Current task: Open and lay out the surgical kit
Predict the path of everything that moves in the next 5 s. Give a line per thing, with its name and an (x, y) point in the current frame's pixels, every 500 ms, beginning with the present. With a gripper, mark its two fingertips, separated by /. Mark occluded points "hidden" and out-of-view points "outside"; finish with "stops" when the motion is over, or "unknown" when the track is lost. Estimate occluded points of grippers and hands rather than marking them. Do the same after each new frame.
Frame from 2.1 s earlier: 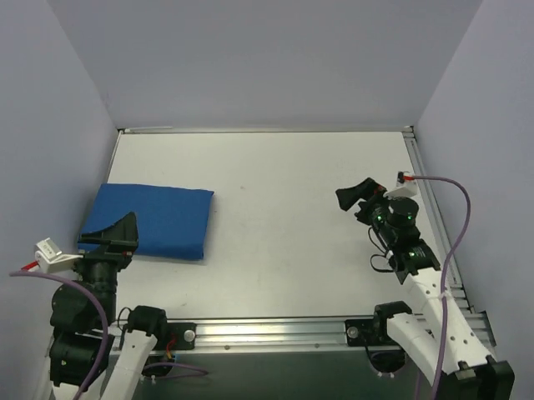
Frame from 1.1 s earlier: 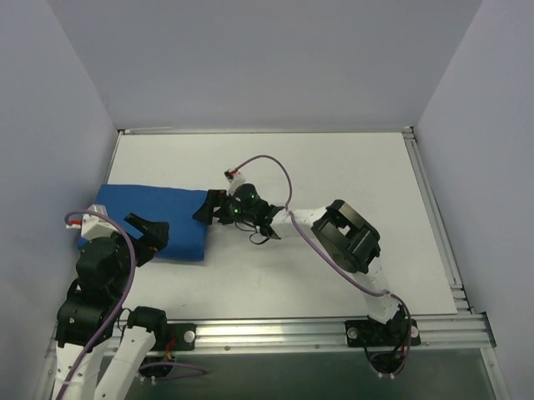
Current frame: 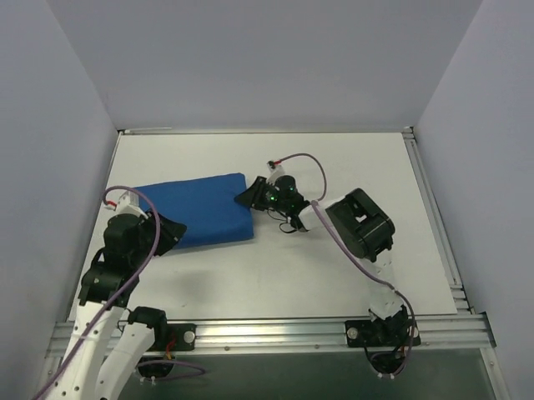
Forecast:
blue surgical wrap cloth: (193, 213) (246, 204) (262, 205) (268, 196) (266, 191) (266, 191) (266, 191) (263, 193) (258, 199) (250, 205) (245, 208)
robot's left gripper: (179, 230)/(186, 225) (227, 238)/(227, 238) (229, 225)/(229, 225) (223, 198)/(233, 190) (220, 192)/(244, 188) (251, 221)/(276, 227) (250, 218)/(278, 226) (265, 208)/(291, 219) (254, 208)/(255, 208) (179, 228)/(199, 214) (174, 236)/(195, 221)
robot's right gripper: (237, 200)/(239, 201) (290, 207)/(292, 208) (288, 236)/(289, 236) (263, 231)/(275, 234) (291, 213)/(314, 217) (300, 217)/(316, 221) (297, 219)/(298, 220) (287, 210)/(288, 210) (279, 198)/(290, 202) (247, 211)/(262, 207) (247, 219)/(263, 215)

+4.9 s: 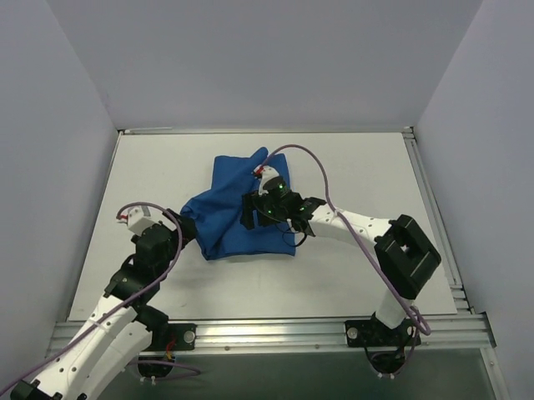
blue surgical wrap cloth: (245, 208) (245, 208) (243, 208) (221, 208) (219, 208) (219, 208) (219, 206) (219, 205) (239, 201) (254, 200) (257, 201)
robot's left gripper: (171, 235)/(192, 219) (178, 227)/(193, 216) (184, 211)/(184, 211) (147, 245)/(157, 223) (170, 227)/(171, 225) (178, 228)/(178, 227) (177, 221)/(178, 220) (176, 218)/(177, 217) (176, 217)/(176, 216) (174, 218)/(183, 204) (187, 202)/(203, 193)
robot's right gripper: (242, 222)/(258, 217) (263, 212)/(270, 211) (263, 215)/(264, 215) (262, 214)/(264, 214) (215, 222)/(231, 214) (221, 240)/(233, 233) (225, 234)/(227, 233) (231, 227)/(233, 226) (286, 201)/(287, 201) (351, 203)/(374, 211) (319, 207)/(338, 208)

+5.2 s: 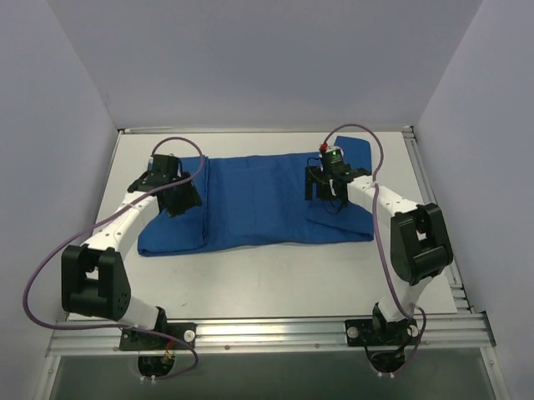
blue surgical wrap cloth: (257, 201) (257, 201) (257, 201) (254, 201) (243, 201) (231, 202) (229, 202) (242, 202) (258, 201) (260, 199) (260, 196)
robot's left gripper: (184, 212)/(201, 204) (188, 229)/(208, 224) (195, 231)/(202, 229) (179, 213)/(180, 213) (90, 227)/(110, 214) (136, 216)/(151, 209) (156, 227)/(165, 222) (159, 226)/(167, 222) (165, 218)/(171, 215) (172, 204)/(172, 204) (180, 196)/(180, 196)
robot's right gripper: (308, 199)/(329, 199) (304, 202)/(324, 202) (304, 203)/(325, 203) (304, 204)/(325, 204) (302, 199)/(322, 198) (303, 203)/(321, 203) (317, 207)/(318, 207) (418, 195)/(418, 195) (386, 174)/(391, 175) (363, 188)/(363, 188) (380, 185)/(380, 185)

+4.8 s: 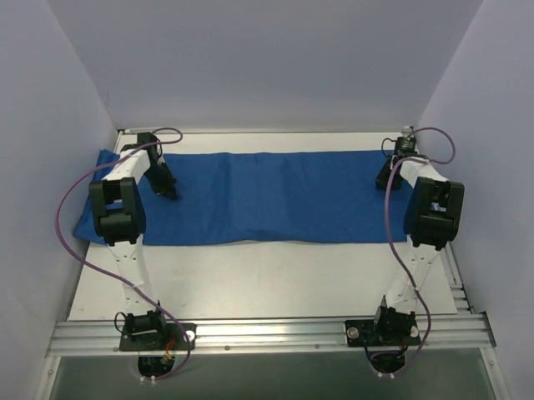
robot's left gripper: (177, 199)/(177, 199) (179, 196)/(180, 195) (174, 198)/(181, 194) (175, 192)/(184, 186) (181, 191)/(188, 185) (182, 190)/(189, 184) (182, 190)/(190, 183) (183, 190)/(190, 183) (179, 186)/(190, 177) (176, 164)/(187, 154) (182, 166)/(193, 155)
robot's right gripper: (378, 188)/(378, 188) (380, 182)/(381, 183) (375, 176)/(386, 182) (394, 137)/(406, 143) (391, 150)/(401, 154) (394, 149)/(402, 153) (397, 148)/(403, 152) (401, 150)/(401, 150) (400, 153)/(400, 153) (393, 178)/(393, 178) (389, 233)/(389, 233)

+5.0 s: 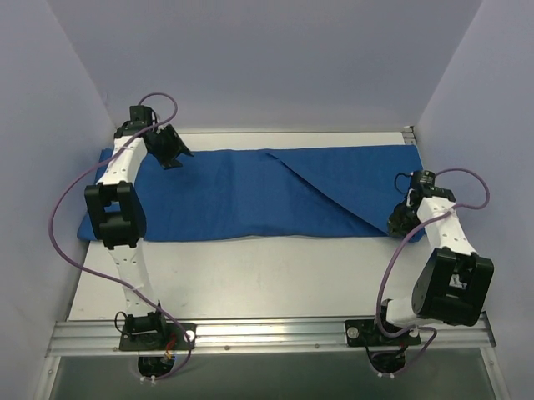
blue surgical wrap cloth: (259, 193) (259, 193) (260, 194) (260, 194) (260, 194) (260, 194) (260, 194) (259, 195) (264, 213) (267, 226) (267, 234)
robot's left gripper: (182, 165)/(193, 154) (196, 159)/(208, 150) (203, 157)/(216, 146) (209, 157)/(220, 144) (215, 153)/(220, 146) (218, 150)/(218, 150) (211, 168)/(211, 168) (192, 207)/(192, 207) (185, 265)/(185, 265) (180, 278)/(181, 277) (182, 249)/(190, 244)
robot's right gripper: (389, 234)/(389, 234) (404, 231)/(404, 231) (405, 241)/(405, 241) (405, 241)/(405, 241) (405, 239)/(405, 239) (405, 240)/(405, 240) (404, 217)/(404, 217) (399, 205)/(399, 205) (417, 231)/(417, 231) (416, 232)/(416, 232) (394, 201)/(394, 201)

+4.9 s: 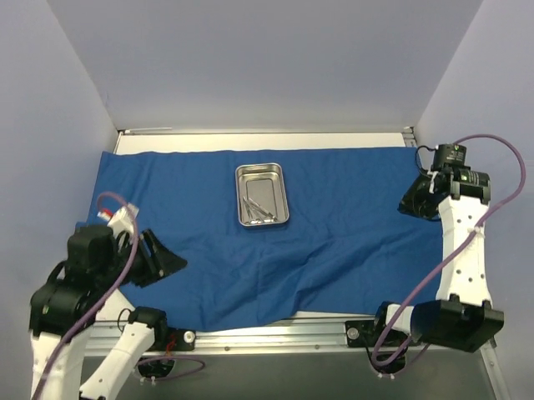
steel tray with instruments: (262, 194) (262, 194) (262, 194) (262, 194) (263, 192) (265, 186) stops
robot's left gripper: (177, 264)/(188, 257) (175, 171)/(175, 171) (162, 178)/(163, 177) (173, 172)/(173, 172) (184, 158)/(184, 158) (176, 153)/(176, 153) (165, 150)/(166, 148) (139, 152)/(142, 148) (118, 237)/(127, 223) (118, 262)/(123, 254) (111, 249)/(122, 237)
robot's right gripper: (398, 208)/(398, 208) (377, 160)/(377, 160) (363, 162)/(363, 162) (362, 163)/(362, 163) (365, 151)/(365, 151) (368, 145)/(368, 145) (369, 141)/(369, 141) (345, 124)/(348, 126) (278, 174)/(289, 176) (279, 182)/(291, 182) (264, 203)/(277, 200)

